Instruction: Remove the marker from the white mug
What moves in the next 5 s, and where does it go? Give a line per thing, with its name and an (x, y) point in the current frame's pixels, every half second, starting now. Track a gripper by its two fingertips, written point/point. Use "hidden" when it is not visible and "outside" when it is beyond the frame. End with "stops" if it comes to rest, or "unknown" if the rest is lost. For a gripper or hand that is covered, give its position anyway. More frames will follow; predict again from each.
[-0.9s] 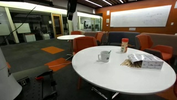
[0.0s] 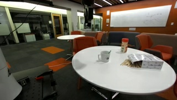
green marker: (107, 55) (107, 55) (107, 55) (107, 55) (107, 55) (107, 55) (107, 55) (107, 55) (107, 54) (106, 51) (101, 46)
gripper: (89, 27)/(86, 23) (104, 40)/(100, 36) (107, 45)/(104, 43) (106, 48)/(105, 46) (106, 50)/(106, 50) (107, 53)/(106, 52) (107, 54)/(107, 53) (107, 55)/(107, 54) (107, 55)/(107, 55) (108, 51)/(108, 51) (105, 43)/(105, 43)

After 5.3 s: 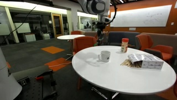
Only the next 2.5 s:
green marker: (97, 43) (88, 50) (87, 55) (87, 57) (88, 58) (88, 58)
gripper: (99, 42)/(99, 42) (90, 49)/(90, 49) (89, 53)/(89, 53) (88, 55)/(88, 55) (91, 52)/(87, 50) (92, 42)/(88, 39)

